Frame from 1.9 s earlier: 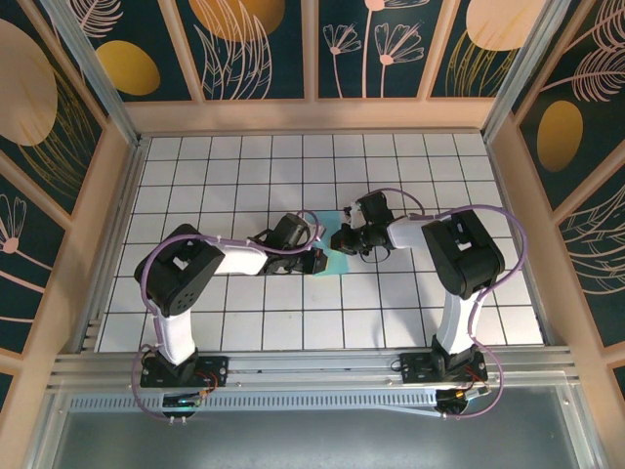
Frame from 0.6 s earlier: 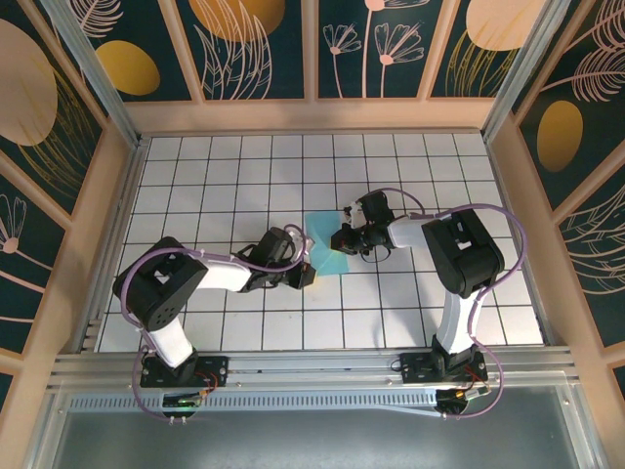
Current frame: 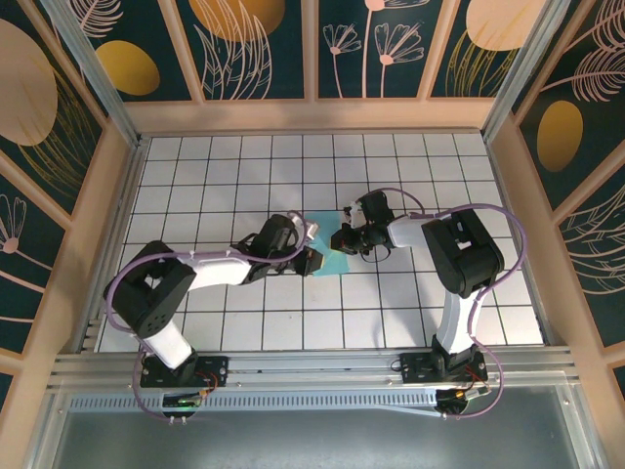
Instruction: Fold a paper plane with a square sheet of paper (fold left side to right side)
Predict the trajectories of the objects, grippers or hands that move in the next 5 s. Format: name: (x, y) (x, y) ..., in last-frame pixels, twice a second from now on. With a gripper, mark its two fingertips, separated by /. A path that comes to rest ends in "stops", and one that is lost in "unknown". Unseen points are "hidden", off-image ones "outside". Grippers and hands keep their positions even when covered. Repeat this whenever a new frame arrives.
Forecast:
robot's left gripper: (322, 260)/(322, 260) (331, 257)/(331, 257) (326, 262)/(326, 262) (312, 273)/(312, 273) (299, 245)/(310, 247) (302, 236)/(315, 236) (311, 241)/(317, 241) (312, 244)/(316, 243) (313, 240)/(313, 240) (307, 235)/(307, 235) (307, 234)/(307, 234)
robot's right gripper: (331, 248)/(331, 248) (331, 248)/(331, 248) (331, 248)/(331, 248) (331, 248)/(331, 248) (332, 228)/(342, 231) (361, 226)/(377, 234) (361, 225)/(377, 234) (360, 226)/(375, 234) (351, 230)/(362, 236) (332, 233)/(342, 239) (321, 229)/(330, 235)

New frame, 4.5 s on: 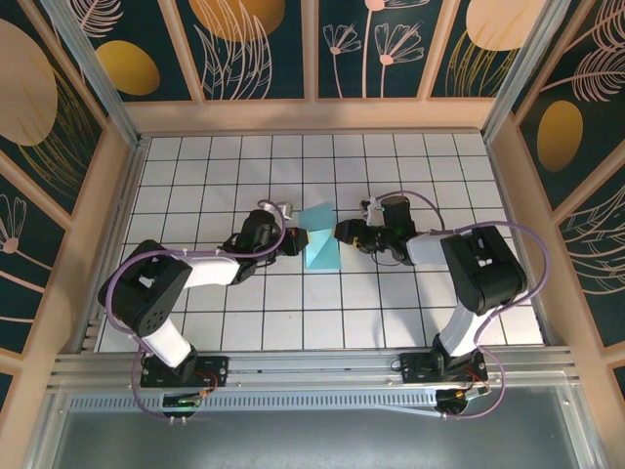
light blue paper sheet: (319, 236) (318, 237) (317, 238) (316, 238) (317, 235) (317, 212) (321, 186) (334, 185) (330, 184) (326, 183) (321, 182)
robot's left gripper: (307, 235)/(307, 235) (307, 234)/(307, 234) (307, 235)/(307, 235) (305, 240)/(305, 240) (296, 242)/(305, 240) (269, 230)/(293, 225) (245, 223)/(263, 215) (262, 213)/(270, 210) (289, 202)/(293, 198) (305, 202)/(307, 195) (314, 197)/(315, 191)
robot's right gripper: (332, 234)/(342, 239) (321, 229)/(331, 235) (318, 226)/(326, 231) (315, 227)/(322, 232) (317, 230)/(320, 231) (319, 229)/(319, 229) (333, 185)/(333, 185) (343, 178)/(343, 178) (343, 177)/(343, 177) (340, 175)/(340, 175) (334, 177)/(334, 177)

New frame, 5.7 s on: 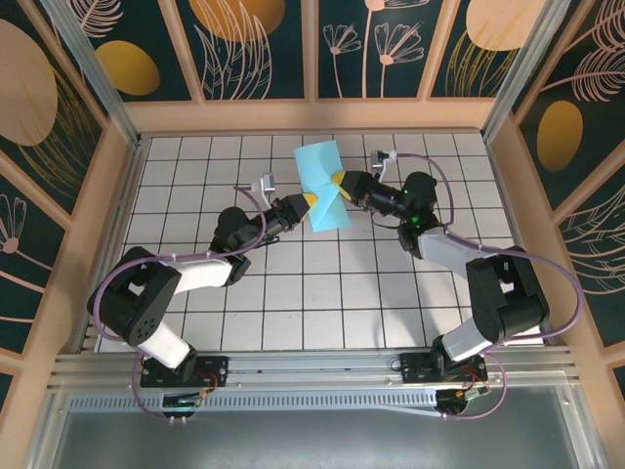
light blue paper sheet: (322, 186) (315, 190) (282, 203) (295, 220) (288, 242) (304, 251) (309, 249) stops
robot's left gripper: (315, 198)/(316, 197) (308, 199)/(308, 199) (281, 212)/(281, 212) (292, 231)/(292, 231) (288, 248)/(288, 248) (311, 252)/(315, 252) (321, 249)/(337, 248) (307, 216)/(326, 210) (266, 224)/(284, 215) (250, 233)/(268, 222) (253, 236)/(272, 225)
robot's right gripper: (333, 178)/(333, 180) (354, 172)/(367, 177) (394, 189)/(426, 200) (405, 201)/(436, 213) (418, 203)/(447, 219) (416, 202)/(445, 217) (410, 205)/(439, 219) (396, 201)/(415, 209) (343, 220)/(352, 223) (325, 238)/(325, 239) (325, 244)/(325, 244)

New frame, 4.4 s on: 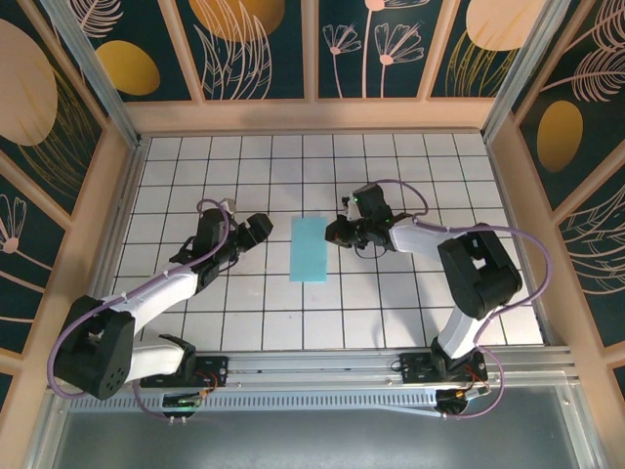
robot's left gripper: (249, 233)/(268, 221) (252, 235)/(271, 224) (257, 241)/(275, 229) (270, 248)/(282, 241) (283, 243)/(295, 236) (287, 248)/(299, 243) (291, 249)/(300, 246) (293, 245)/(304, 240) (293, 242)/(303, 237) (297, 240)/(297, 240) (297, 240)/(297, 240)
robot's right gripper: (325, 238)/(326, 238) (325, 244)/(325, 244) (325, 247)/(325, 247) (326, 246)/(326, 246) (326, 246)/(326, 246) (325, 246)/(325, 246) (324, 246)/(325, 246) (324, 246)/(324, 246) (324, 246)/(324, 246) (324, 245)/(325, 245) (325, 222)/(341, 223)

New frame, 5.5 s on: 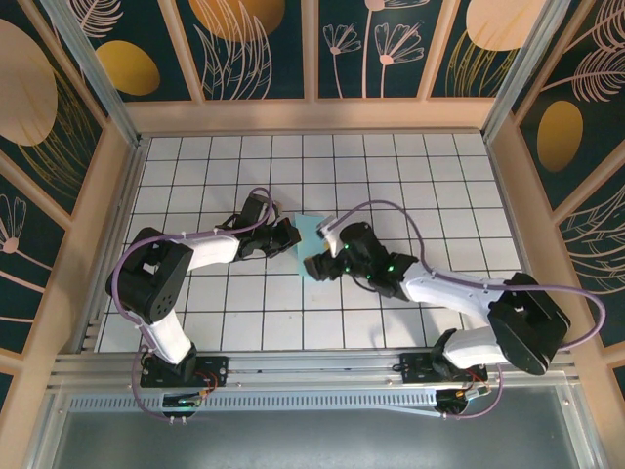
robot's left gripper: (300, 239)/(300, 239) (300, 239)/(300, 239) (300, 240)/(300, 240) (300, 240)/(300, 240) (286, 241)/(295, 235) (288, 220)/(288, 220) (304, 229)/(304, 229) (304, 235)/(304, 235) stops
robot's right gripper: (308, 259)/(325, 246) (305, 288)/(322, 270) (302, 279)/(315, 264) (308, 270)/(308, 270) (310, 265)/(310, 265) (309, 270)/(309, 270) (309, 275)/(309, 275) (307, 274)/(307, 274) (308, 269)/(309, 269) stops

